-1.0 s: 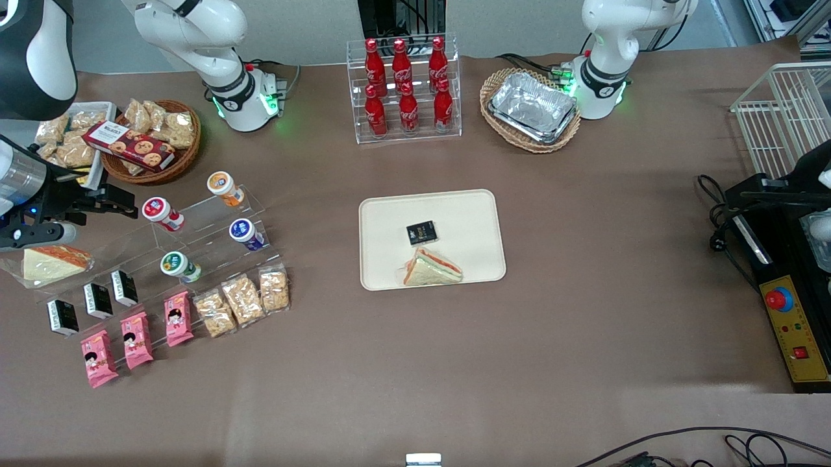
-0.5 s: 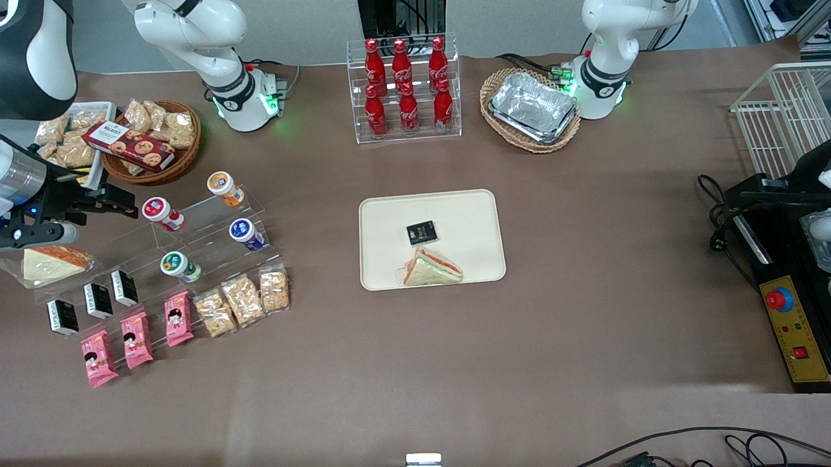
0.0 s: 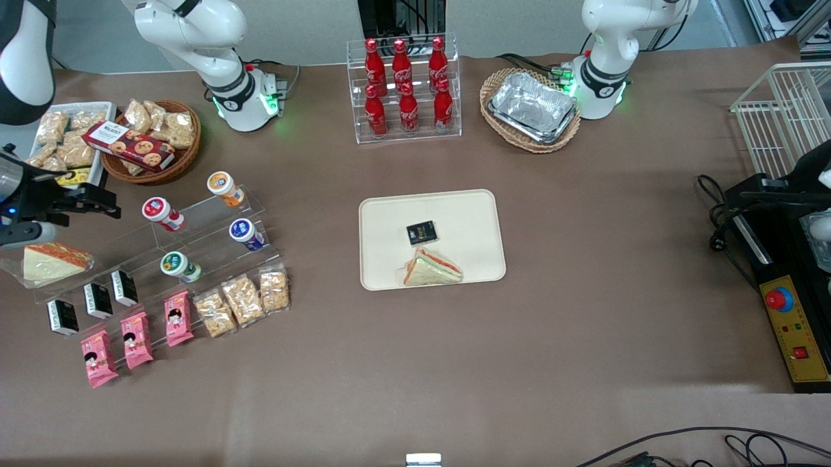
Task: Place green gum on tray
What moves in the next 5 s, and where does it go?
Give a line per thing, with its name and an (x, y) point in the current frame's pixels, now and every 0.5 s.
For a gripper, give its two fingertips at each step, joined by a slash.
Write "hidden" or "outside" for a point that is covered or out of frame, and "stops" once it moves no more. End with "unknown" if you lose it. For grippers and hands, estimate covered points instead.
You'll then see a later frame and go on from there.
green gum bottle: (180, 266) (180, 266) (180, 266) (180, 266) (180, 266) (181, 266) (182, 266) (171, 268) (142, 248) (191, 226) (271, 204)
gripper: (73, 221)/(119, 214) (73, 227)/(118, 219) (107, 252)/(149, 245) (138, 268)/(176, 262) (152, 267)/(188, 261) (161, 266)/(194, 261) (171, 267)/(192, 263) (156, 268)/(179, 262) (118, 243)/(144, 236) (158, 228)/(185, 223) (257, 194)/(284, 193)

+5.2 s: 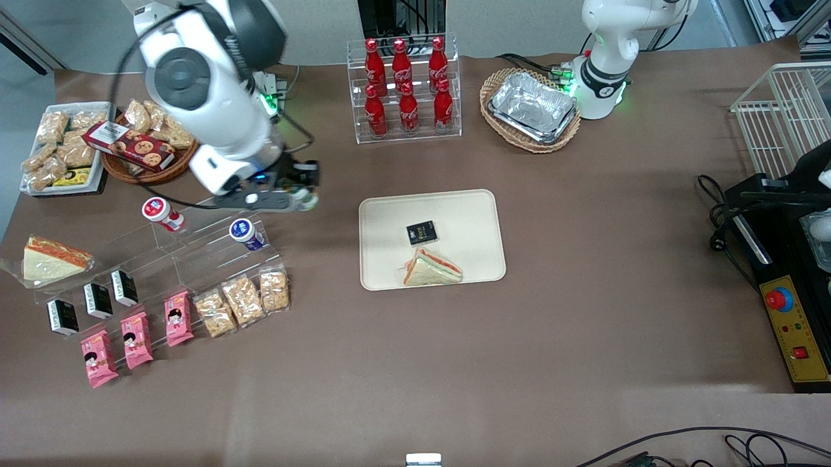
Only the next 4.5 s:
green gum bottle: (299, 196) (367, 197) (380, 208) stops
gripper: (285, 188)/(311, 188) (354, 191)/(377, 191) (374, 203)/(394, 204) (374, 207)/(393, 208) (370, 210)/(391, 211) (363, 210)/(395, 212) (336, 203)/(372, 207) (242, 212)/(285, 214) (133, 228)/(178, 225) (87, 232)/(133, 230)

